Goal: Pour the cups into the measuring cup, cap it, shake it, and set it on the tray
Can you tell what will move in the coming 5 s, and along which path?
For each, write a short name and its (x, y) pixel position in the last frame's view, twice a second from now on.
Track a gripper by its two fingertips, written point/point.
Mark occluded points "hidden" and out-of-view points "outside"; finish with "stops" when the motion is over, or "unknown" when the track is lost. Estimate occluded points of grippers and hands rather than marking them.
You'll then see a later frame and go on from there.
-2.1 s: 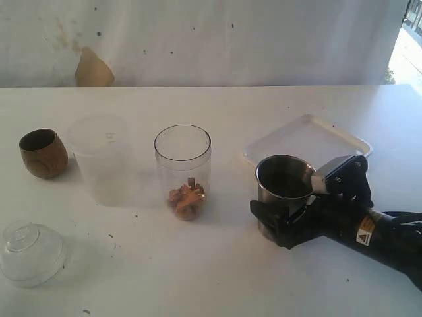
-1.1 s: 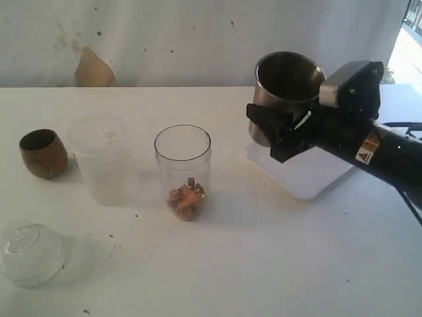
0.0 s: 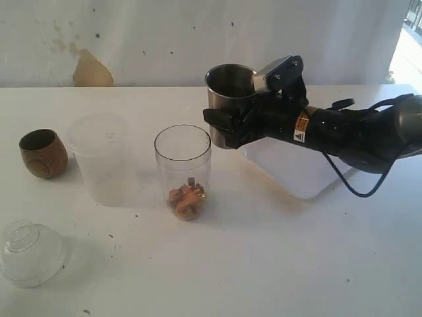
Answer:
stainless steel cup: (230, 106) (220, 102) (213, 97) (212, 91) (212, 87) (211, 84) (211, 79) (211, 78) (208, 78) (207, 75) (208, 71)
robot's right gripper: (206, 113)/(233, 95) (198, 110)/(224, 89) (192, 113)/(214, 83) (193, 114)/(212, 76) (196, 114)/(211, 73) (196, 110)/(210, 68) (196, 105)/(210, 62) (199, 106)/(211, 63) (197, 102)/(207, 58) (197, 97)/(205, 51) (201, 90)/(206, 43)

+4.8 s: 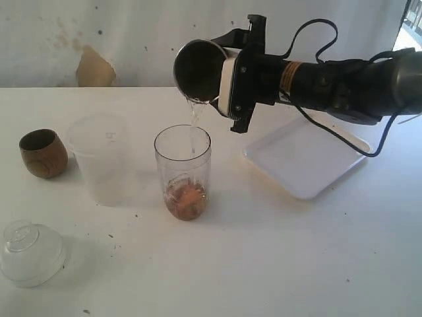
stainless steel cup: (208, 71) (208, 70) (208, 70) (208, 70) (217, 64) (220, 83) (218, 104) (218, 112) (215, 119) stops
robot's right gripper: (201, 91)/(207, 44) (202, 88)/(206, 41) (202, 88)/(206, 41) (203, 89)/(206, 41) (199, 80)/(223, 46) (200, 96)/(228, 82) (198, 116)/(224, 102) (196, 119)/(222, 106) (195, 123)/(220, 109) (197, 124)/(222, 111) (195, 129)/(227, 112)

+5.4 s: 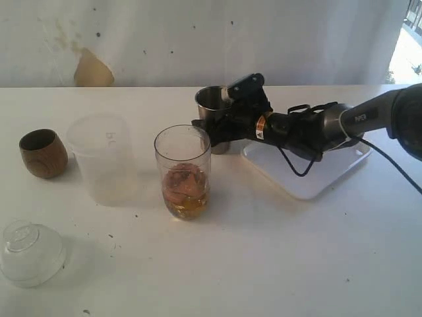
robot's right gripper: (195, 124)/(228, 107) (194, 111)/(227, 92) (192, 76)/(228, 54) outside outside outside outside (22, 41)/(22, 41) (51, 175)/(51, 175) outside/(27, 218) (1, 264)/(35, 226)

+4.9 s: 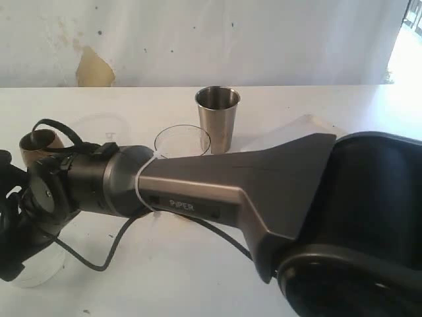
clear dome lid: (32, 254) (35, 259) (87, 271) (118, 278) (149, 286) (150, 286) (150, 286) (152, 282) (136, 191) (168, 117) (195, 112)
robot's right gripper: outside/(36, 224) (18, 257)/(38, 230) (57, 262)/(76, 233) (123, 276)/(141, 247) (121, 285)/(150, 242) (121, 269)/(156, 233) (132, 288)/(166, 251) (136, 281)/(159, 256) (119, 207)/(149, 179) (158, 93)/(188, 76) (183, 92)/(211, 82)

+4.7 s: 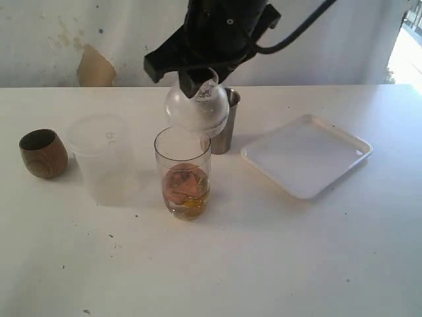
clear dome lid: (197, 106) (193, 115) (189, 124) (185, 133) stops
robot's right gripper: (187, 92)/(215, 78) (181, 105)/(208, 95) (187, 105)/(214, 94) (178, 122)/(204, 113) (173, 115)/(199, 106) (173, 118)/(199, 109) (172, 120)/(198, 111) (170, 123)/(201, 112) (162, 115)/(198, 102) (172, 69)/(174, 69) (172, 82)/(172, 82)

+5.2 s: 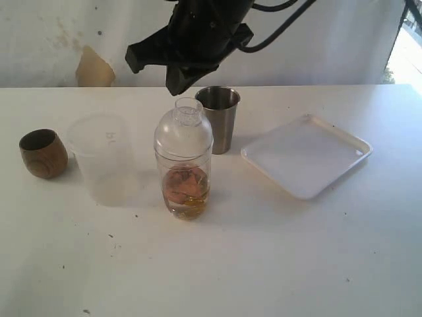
robot's right gripper: (172, 91)/(172, 91) (172, 101)/(173, 101) (167, 105)/(167, 105) (175, 88)/(175, 88) (181, 98)/(181, 98) (183, 111)/(183, 111) (179, 111)/(179, 111) (182, 111)/(182, 111) (181, 113)/(185, 112) (188, 116)/(188, 116) (186, 116)/(186, 116)

